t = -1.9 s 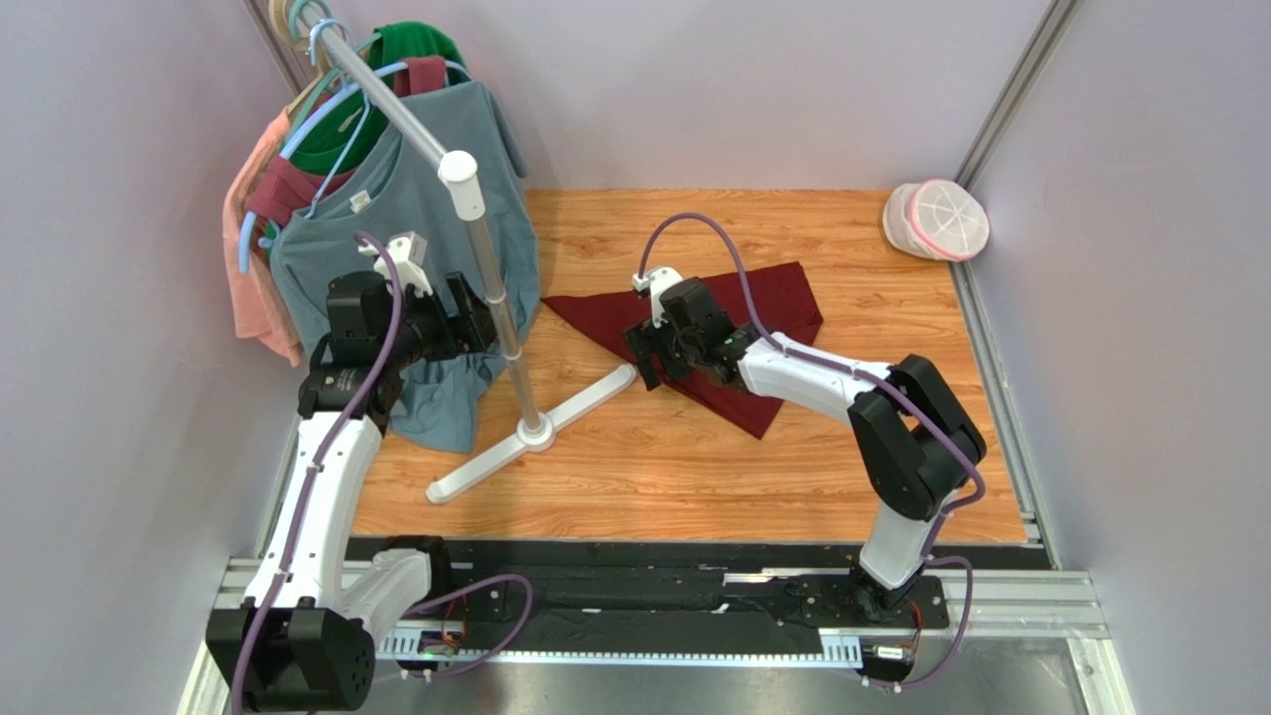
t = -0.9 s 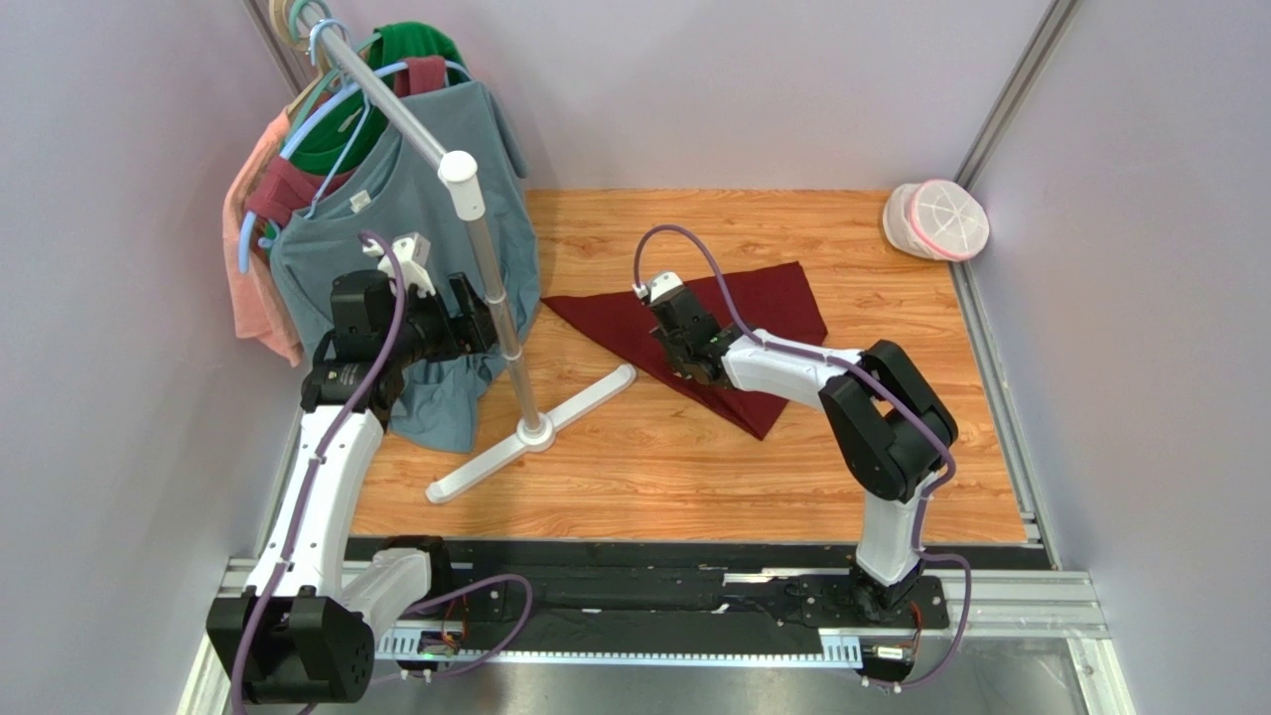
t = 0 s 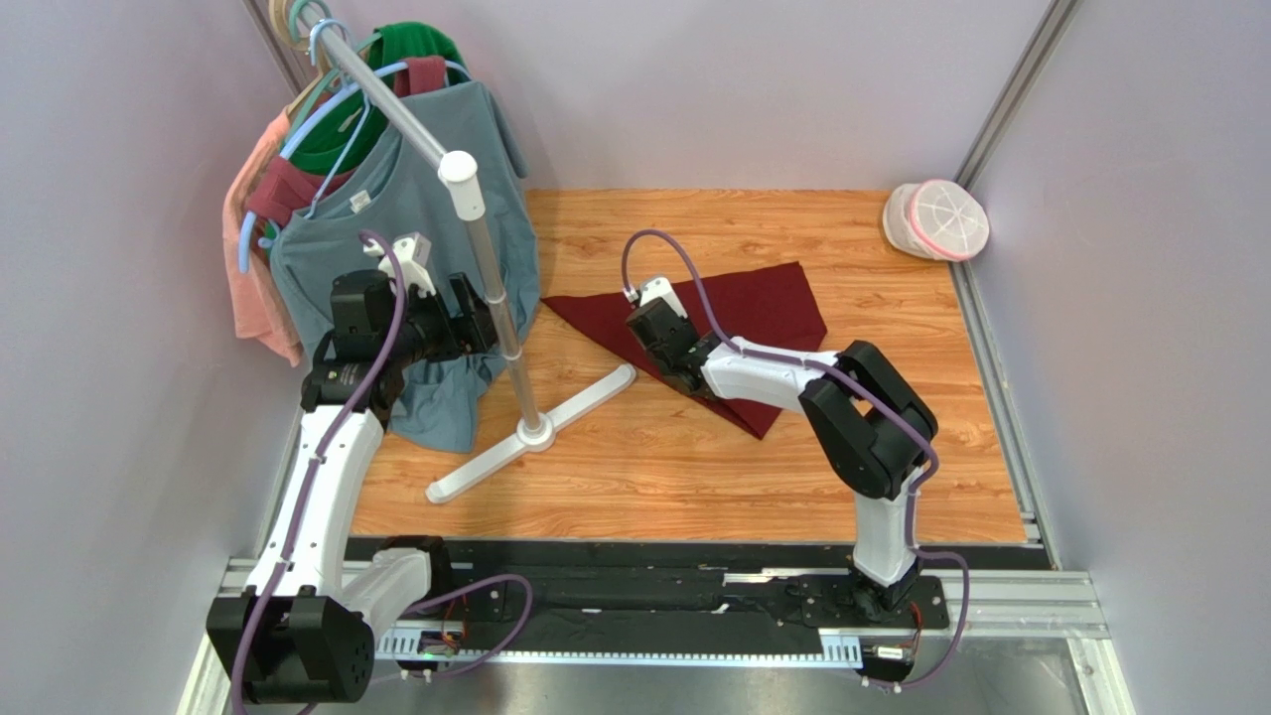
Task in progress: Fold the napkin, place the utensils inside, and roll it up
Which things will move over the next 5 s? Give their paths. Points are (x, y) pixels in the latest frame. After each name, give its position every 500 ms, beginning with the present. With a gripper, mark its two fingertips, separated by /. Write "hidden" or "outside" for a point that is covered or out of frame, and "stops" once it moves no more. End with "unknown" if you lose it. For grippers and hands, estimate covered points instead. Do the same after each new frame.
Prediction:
dark red napkin: (719, 336) (719, 336) (719, 336) (719, 336) (721, 336) (742, 343) (799, 365) (830, 375) stops
robot's left gripper: (464, 330)/(506, 322) (464, 330)/(506, 322) (463, 330)/(505, 322) (448, 326)/(492, 318) (427, 350)/(475, 344) (477, 368)/(522, 373) (572, 385)/(615, 403) (694, 391)/(735, 410) (654, 376)/(690, 379) (636, 367)/(671, 367) (632, 370)/(667, 369)
robot's right gripper: (691, 353)/(692, 353) (664, 366)/(704, 351) (760, 386)/(794, 398) (769, 397)/(790, 411) (780, 401)/(780, 402) (820, 404)/(820, 404) (897, 422)/(897, 422) (904, 416)/(928, 445) (826, 396)/(835, 403) (795, 398)/(802, 402) (786, 406)/(792, 409)

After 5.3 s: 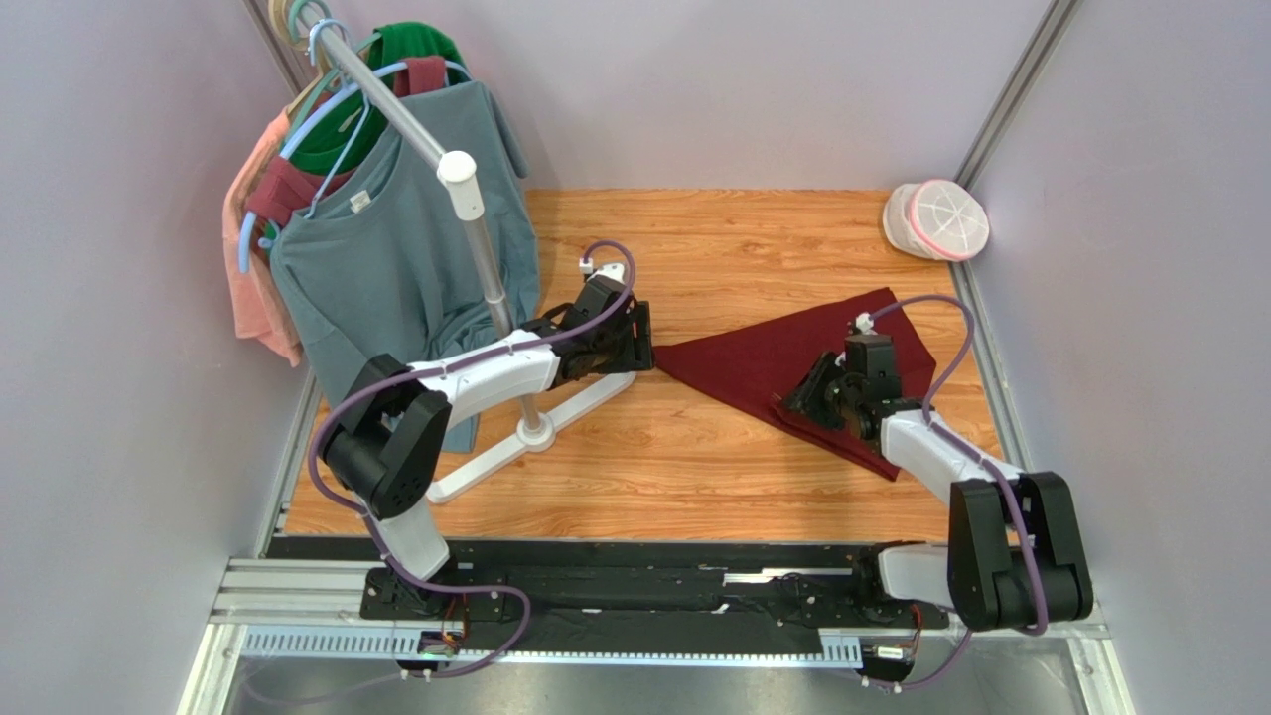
dark red napkin: (820, 373) (820, 373) (820, 373) (820, 373) (820, 373) (813, 368) (795, 362) (800, 369) (809, 373) stops
robot's left gripper: (618, 360)/(653, 358) (629, 352)/(661, 349) (631, 347)/(655, 344) (635, 352)/(652, 351) (646, 350)/(646, 350) (639, 310)/(639, 310) (637, 283)/(637, 283) (728, 308)/(728, 308) (791, 365)/(791, 365) (825, 401)/(825, 401) (839, 413)/(839, 413)
robot's right gripper: (784, 400)/(793, 406) (785, 389)/(796, 396) (787, 390)/(798, 396) (787, 390)/(799, 396) (786, 392)/(797, 398) (761, 413)/(771, 418) (743, 380)/(756, 386) (829, 352)/(841, 360) (844, 366)/(856, 375) (853, 371)/(866, 380) (855, 374)/(869, 383)

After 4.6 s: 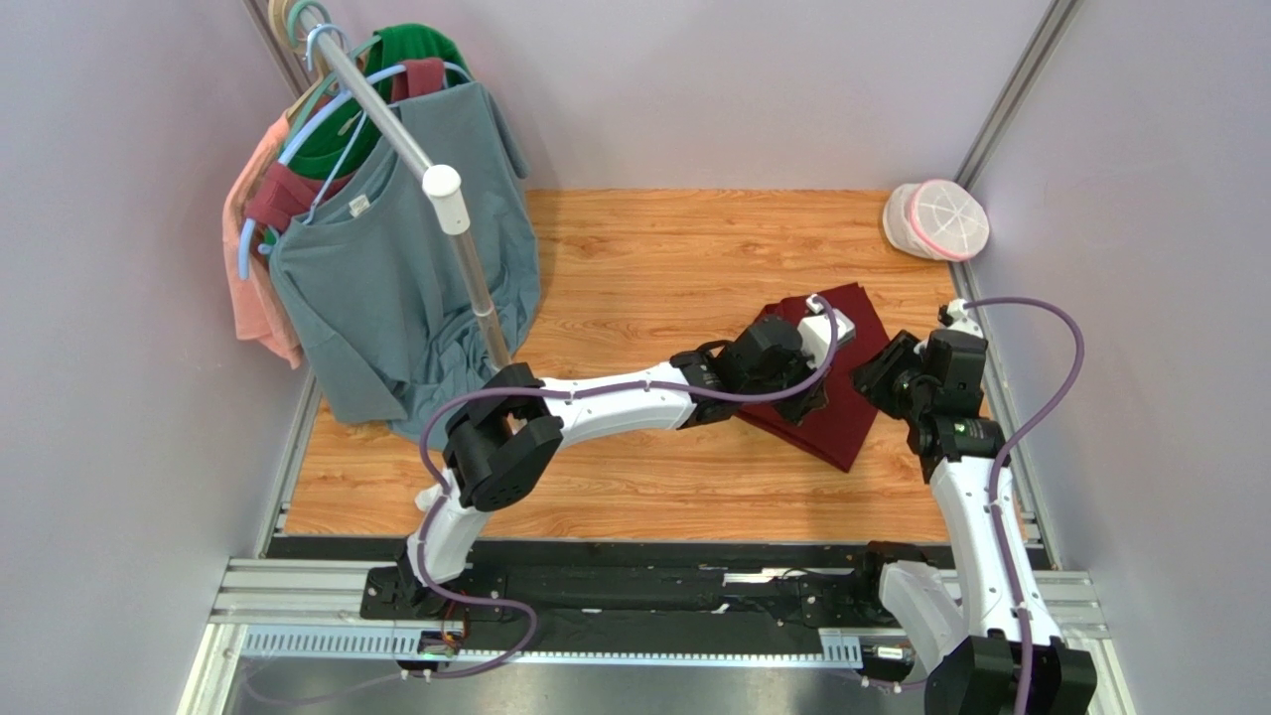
robot's left gripper: (826, 402)/(826, 402) (840, 414)/(840, 414) (848, 422)/(848, 422) (849, 429)/(849, 429) (834, 431)/(863, 461) (755, 376)/(791, 402) (720, 355)/(753, 367) (716, 358)/(747, 367) (685, 348)/(717, 356) (652, 331)/(689, 341) (606, 323)/(647, 333)
robot's right gripper: (853, 372)/(866, 381) (855, 375)/(868, 384) (857, 377)/(870, 386) (858, 382)/(872, 391) (874, 381)/(890, 392) (871, 374)/(890, 387) (850, 415)/(869, 432) (845, 428)/(864, 445) (828, 427)/(845, 445) (801, 447)/(822, 463) (746, 406)/(776, 403)

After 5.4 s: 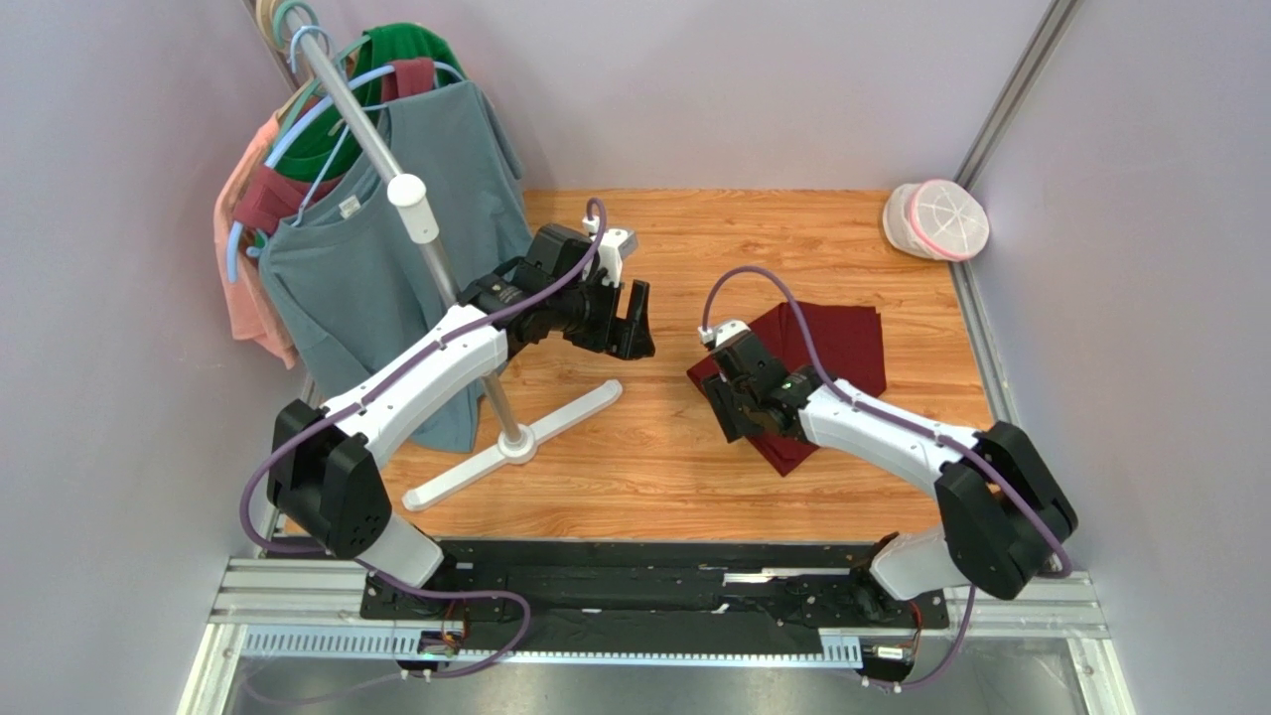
dark red napkin: (794, 377) (794, 377) (798, 377) (796, 379) (782, 389) (770, 395) stops
robot's left gripper: (612, 338)/(651, 349) (615, 340)/(652, 350) (617, 342)/(654, 352) (618, 342)/(655, 352) (612, 345)/(650, 355) (616, 355)/(656, 358) (644, 363)/(684, 364) (662, 365)/(696, 367) (674, 372)/(688, 373) stops
robot's right gripper: (732, 424)/(761, 410) (734, 428)/(756, 414) (737, 428)/(753, 416) (746, 423)/(746, 423) (725, 429)/(725, 429) (715, 424)/(715, 424) (713, 425)/(713, 425) (714, 420)/(714, 420) (714, 419)/(714, 419) (714, 422)/(715, 422) (690, 415)/(713, 405)

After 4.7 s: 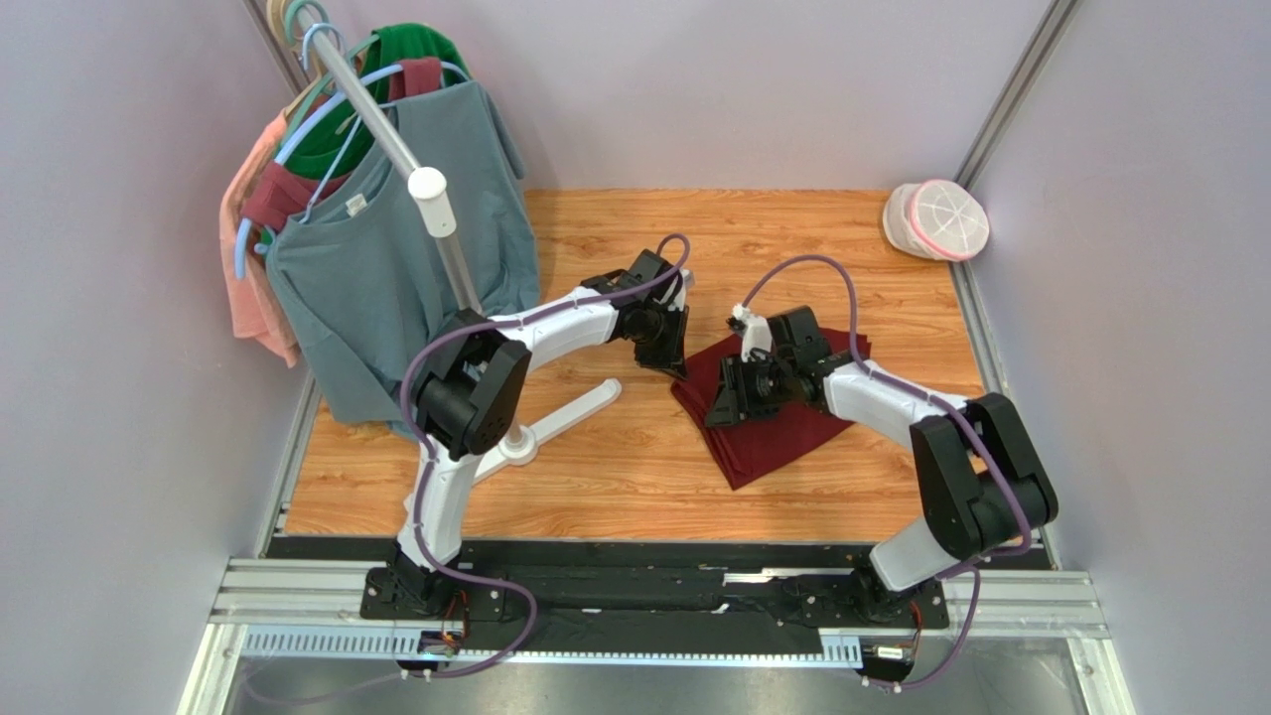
robot's left gripper: (683, 376)/(683, 376) (682, 378)/(682, 378) (682, 379)/(682, 379) (676, 379)/(685, 379) (643, 366)/(674, 365) (651, 370)/(679, 371) (663, 361)/(689, 365) (664, 383)/(690, 389) (690, 384)/(696, 385) (701, 380)/(705, 380) (704, 375)/(707, 374)
robot's right gripper: (706, 421)/(721, 418) (684, 424)/(710, 409) (688, 435)/(711, 418) (705, 423)/(705, 423) (699, 440)/(699, 440) (706, 432)/(706, 432) (715, 421)/(715, 421) (716, 419)/(716, 419) (716, 419)/(716, 419) (716, 419)/(716, 419) (713, 405)/(727, 414)

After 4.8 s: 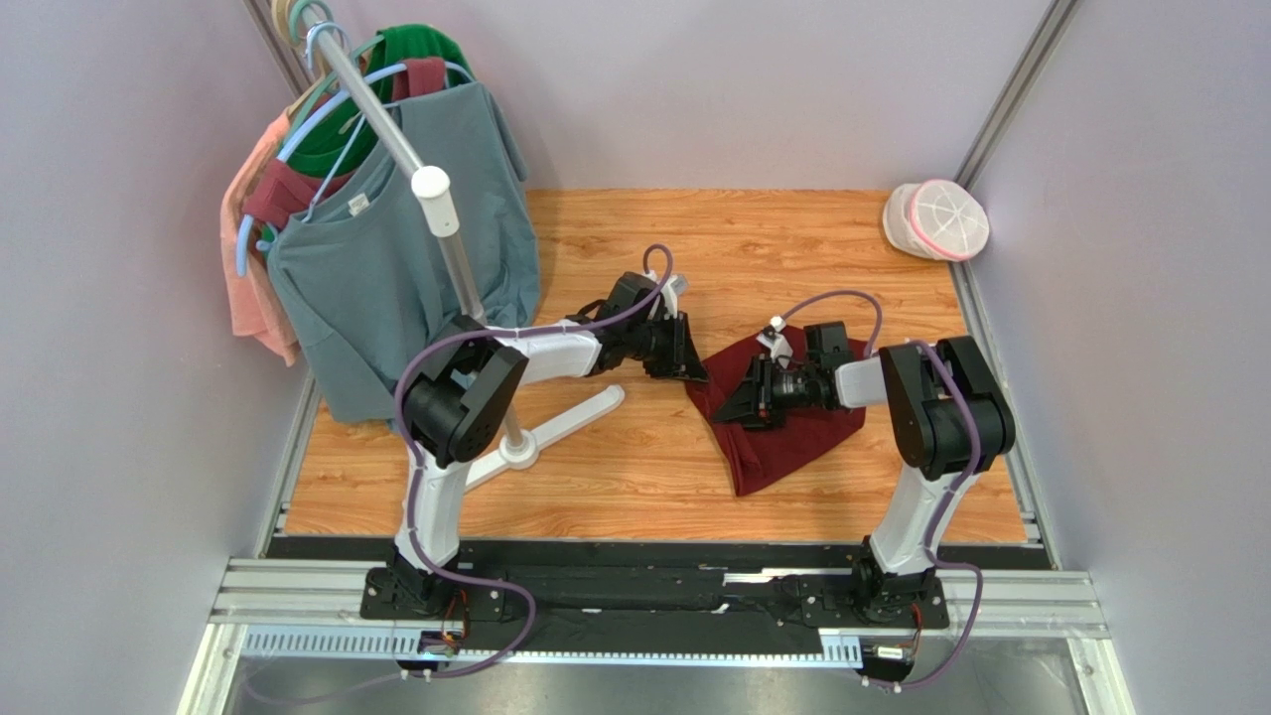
robot's left gripper: (703, 377)/(706, 376) (703, 375)/(706, 375) (702, 375)/(704, 375) (702, 375)/(704, 375) (701, 375)/(704, 375) (700, 375)/(706, 374) (680, 359)/(704, 359) (667, 362)/(696, 365) (664, 380)/(690, 383) (692, 380)/(715, 380) (701, 381)/(723, 381)
robot's right gripper: (713, 416)/(718, 421) (715, 398)/(739, 401) (721, 423)/(754, 414) (719, 446)/(751, 433) (722, 454)/(750, 442) (732, 455)/(732, 455) (705, 463)/(705, 463) (710, 457)/(710, 457) stops

